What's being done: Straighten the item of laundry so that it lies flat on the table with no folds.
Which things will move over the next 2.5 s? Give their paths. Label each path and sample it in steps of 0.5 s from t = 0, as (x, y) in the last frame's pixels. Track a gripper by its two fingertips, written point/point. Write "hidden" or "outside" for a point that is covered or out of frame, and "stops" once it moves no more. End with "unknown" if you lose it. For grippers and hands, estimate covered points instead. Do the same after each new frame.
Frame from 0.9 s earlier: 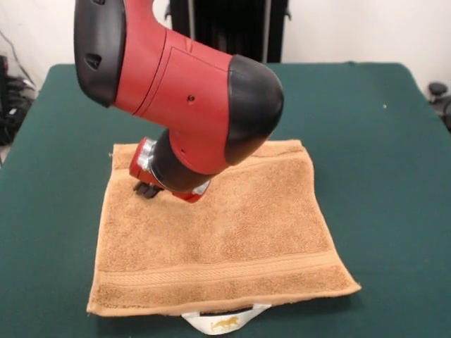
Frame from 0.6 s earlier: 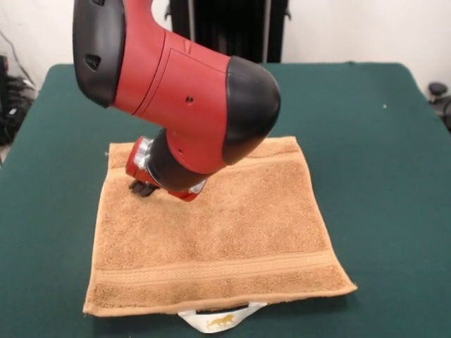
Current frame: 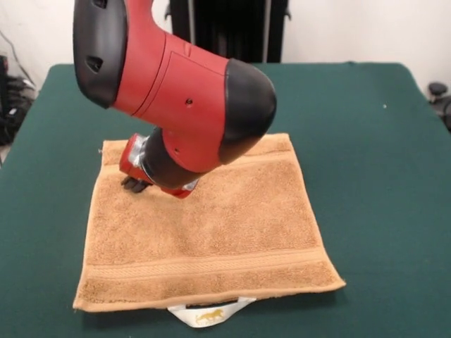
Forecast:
orange towel: (202, 224) (193, 219) stops
gripper: (131, 188)/(131, 188) (123, 183)/(123, 183) (108, 175)/(108, 175) (101, 172)/(101, 172) (100, 170)/(100, 170) (105, 169)/(105, 169)

